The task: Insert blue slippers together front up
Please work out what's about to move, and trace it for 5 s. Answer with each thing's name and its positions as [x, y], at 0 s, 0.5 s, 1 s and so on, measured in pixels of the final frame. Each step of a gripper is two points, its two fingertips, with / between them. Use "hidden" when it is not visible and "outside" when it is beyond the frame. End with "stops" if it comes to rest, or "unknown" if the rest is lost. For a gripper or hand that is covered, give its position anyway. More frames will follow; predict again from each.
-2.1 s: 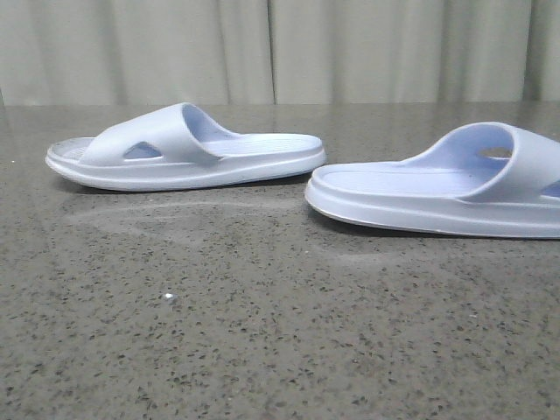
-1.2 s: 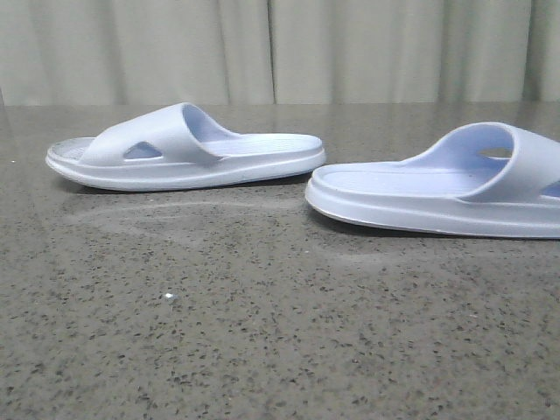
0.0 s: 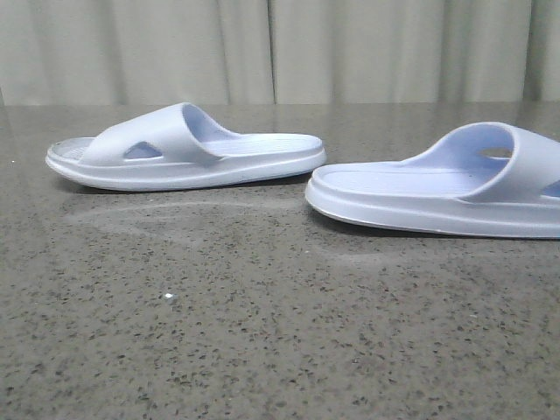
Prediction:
light blue slipper: [474, 189] [474, 189] [474, 189] [474, 189] [474, 189] [474, 189] [474, 189] [467, 186] [462, 185] stops
left gripper: outside outside outside outside outside outside outside outside [24, 85]/[0, 115] [43, 107]/[17, 137] [69, 129]/[41, 154]

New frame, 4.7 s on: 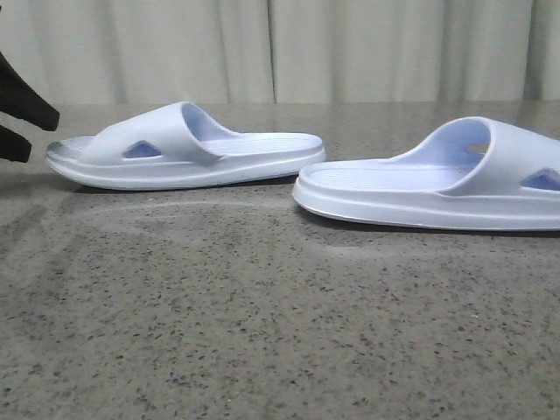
light blue slipper: [185, 154] [188, 152] [182, 146] [156, 123] [157, 96] [170, 83] [183, 91] [181, 121] [169, 119] [182, 99] [188, 116]
light blue slipper: [458, 182] [458, 182] [455, 174] [438, 107] [422, 39] [408, 49] [380, 75] [311, 93] [254, 99] [276, 73] [292, 102]
left gripper: [57, 122]/[28, 152] [77, 134]/[50, 156] [85, 136]/[60, 150] [56, 96]/[30, 111] [53, 66]/[27, 83] [68, 58]/[41, 74] [82, 60]/[55, 75] [87, 65]/[59, 79] [81, 72]/[54, 85] [85, 60]/[59, 75] [93, 63]/[65, 78]
right gripper: outside outside outside outside outside [540, 35]/[548, 57] [496, 67]/[507, 87] [416, 86]/[427, 104] [346, 93]/[355, 108] [367, 63]/[376, 95] [422, 50]/[430, 77]

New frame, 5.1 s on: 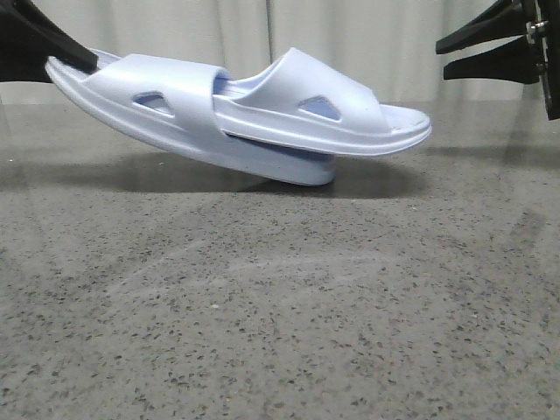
light blue slipper: [189, 121] [195, 141] [199, 155] stops
light blue slipper: [296, 109] [294, 114] [287, 116] stops
left gripper: [95, 64]/[66, 79] [101, 90]/[70, 113] [75, 98]/[43, 128] outside outside outside outside outside outside outside outside
right gripper: [437, 47]/[444, 73] [437, 56]/[446, 81] [461, 67]/[470, 92] [498, 24]/[503, 39] outside outside outside outside outside outside outside

